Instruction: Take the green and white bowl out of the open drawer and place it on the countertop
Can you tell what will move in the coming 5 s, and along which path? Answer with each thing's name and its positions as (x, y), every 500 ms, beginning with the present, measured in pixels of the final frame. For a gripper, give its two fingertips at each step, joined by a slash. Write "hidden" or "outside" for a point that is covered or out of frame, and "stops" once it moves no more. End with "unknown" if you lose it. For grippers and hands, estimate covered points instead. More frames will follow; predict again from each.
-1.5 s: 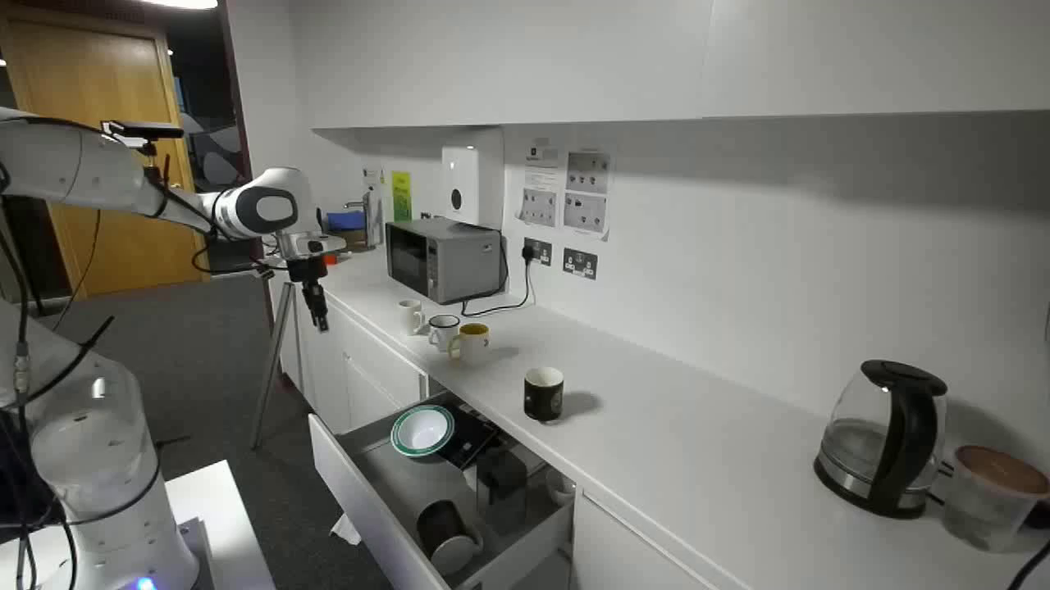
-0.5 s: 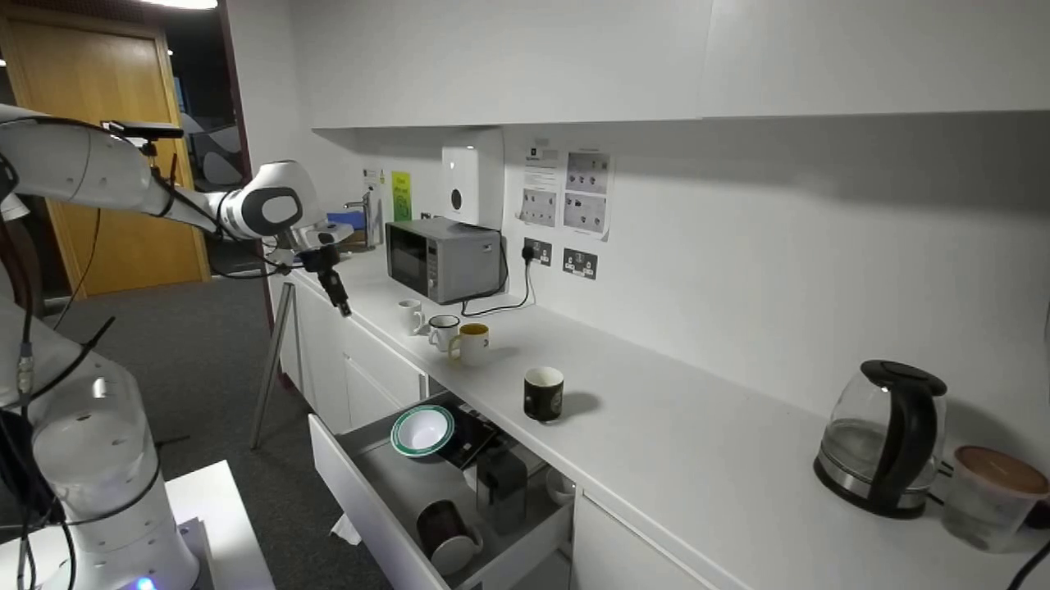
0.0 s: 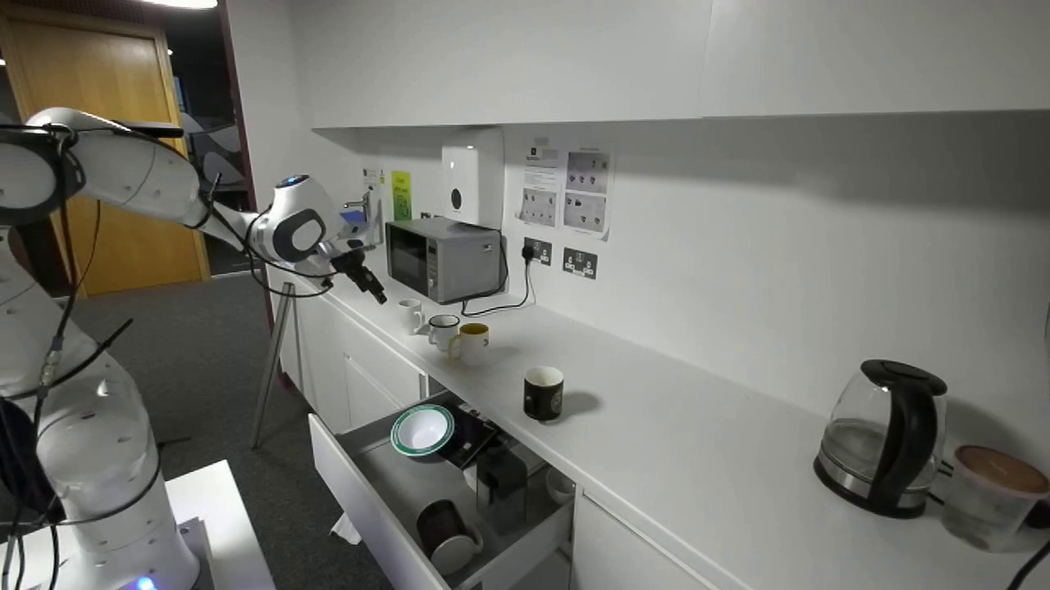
gripper: (385, 301)/(368, 290) (395, 327)/(375, 313) (392, 349)/(372, 333) (390, 358)/(370, 339) (386, 381)/(369, 359) (383, 382)/(366, 359) (381, 383)/(365, 358) (381, 384)/(365, 359) (379, 393)/(363, 368) (379, 402)/(364, 377) (388, 407)/(375, 380)

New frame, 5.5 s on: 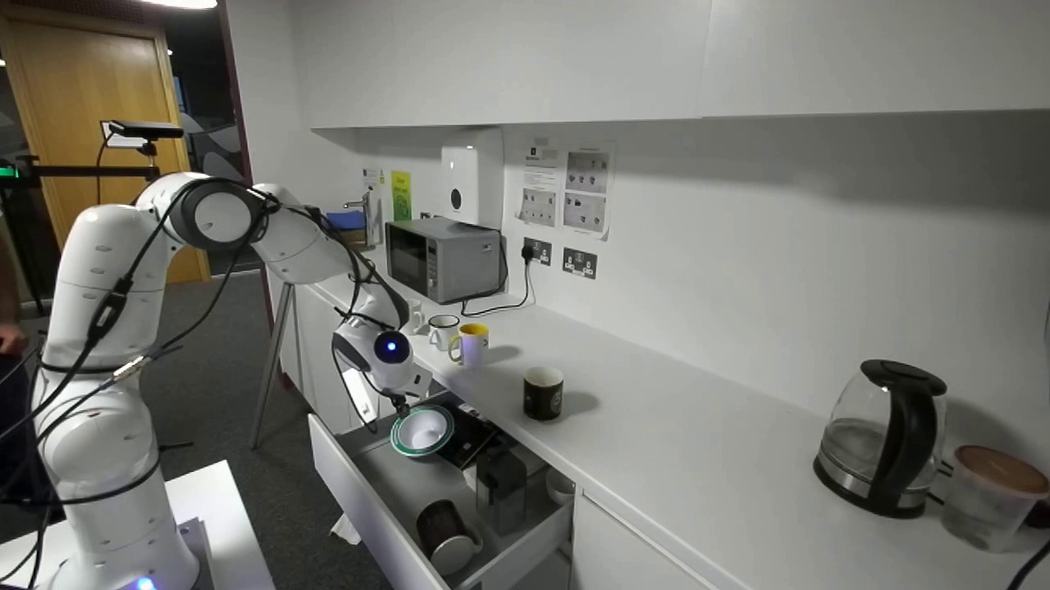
gripper: (400, 413)/(387, 385) (407, 417)/(393, 389) (411, 424)/(396, 396) (412, 430)/(397, 402) (413, 432)/(398, 403) (417, 438)/(402, 409) (427, 448)/(413, 417) stops

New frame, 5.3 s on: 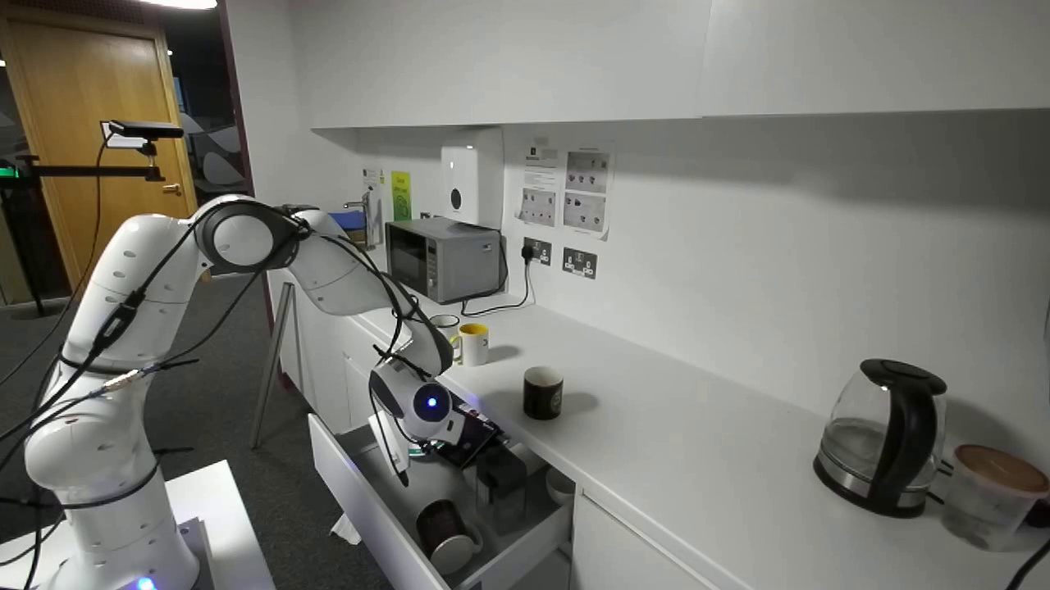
gripper: (423, 450)/(408, 419) (423, 450)/(408, 419) (421, 474)/(409, 441) (421, 478)/(409, 444) (426, 464)/(414, 431) (432, 452)/(421, 419) (434, 455)/(423, 422) (434, 454)/(423, 422) (434, 452)/(423, 420) stops

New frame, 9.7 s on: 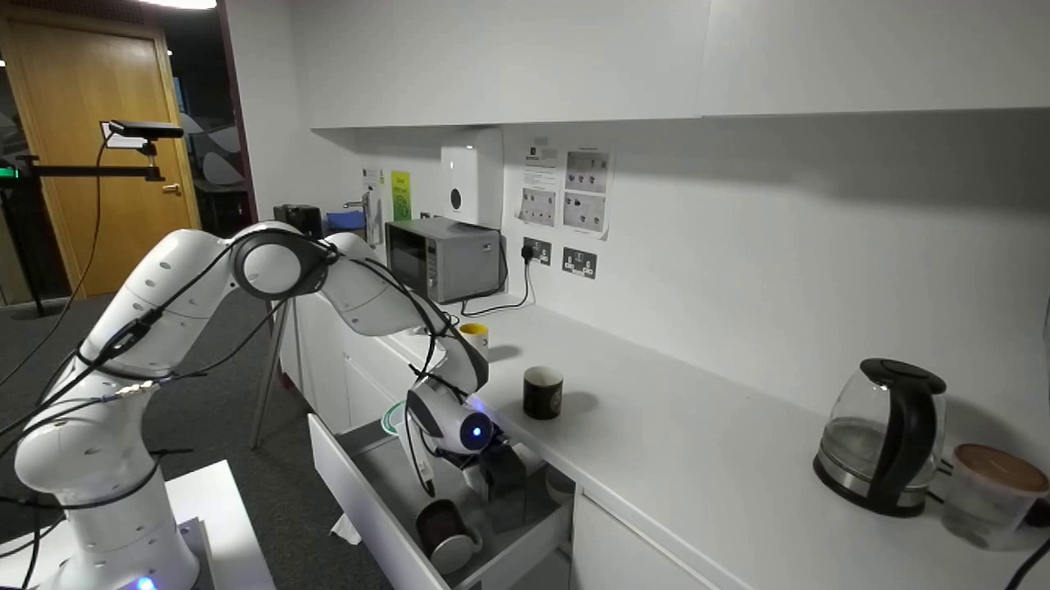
green and white bowl: (413, 421) (411, 419) (406, 413) (402, 408) (395, 403) (398, 395) (410, 382) (424, 375) (436, 372) (447, 368) (454, 367)
gripper: (426, 431)/(424, 426) (425, 433)/(423, 428) (424, 426)/(421, 421) (417, 419)/(414, 414) (410, 415)/(408, 410) (406, 407)/(405, 401) (411, 397)/(411, 390) (421, 389)/(422, 382) (436, 388)/(437, 382) (441, 387)/(442, 380) (445, 386)/(447, 380)

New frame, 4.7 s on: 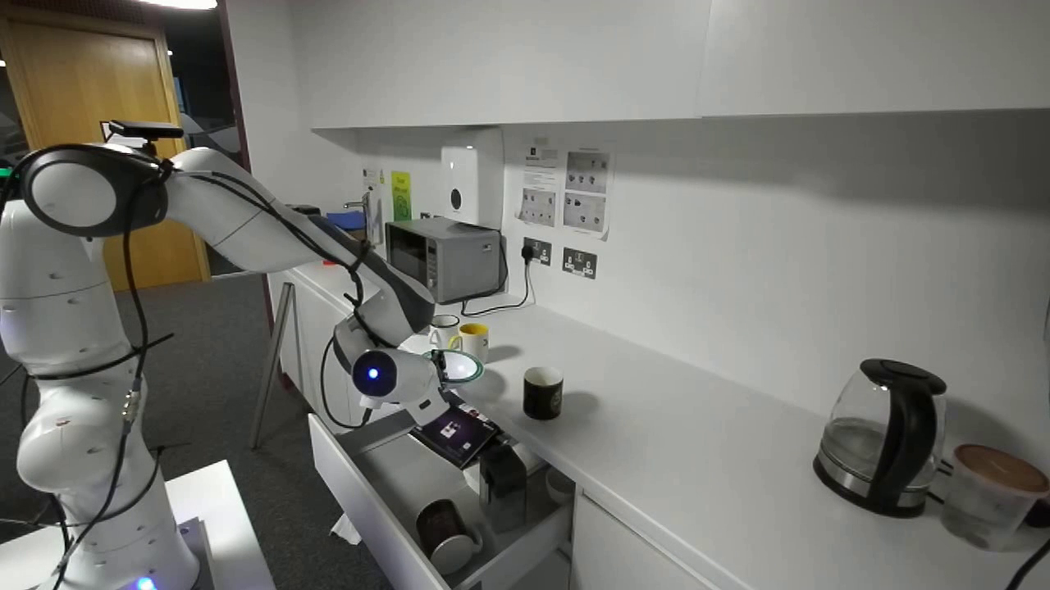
green and white bowl: (451, 367) (456, 367) (461, 366) (466, 364) (472, 355) (477, 347) (482, 343) (485, 346) (489, 349) (494, 352) (499, 356)
gripper: (442, 386)/(444, 380) (446, 386)/(448, 380) (448, 384)/(450, 378) (452, 381)/(454, 375) (459, 371)/(461, 365) (465, 362)/(467, 356) (469, 360)/(470, 354) (472, 363)/(473, 357) (477, 363)/(478, 357) (482, 367)/(483, 361) (487, 372)/(489, 366)

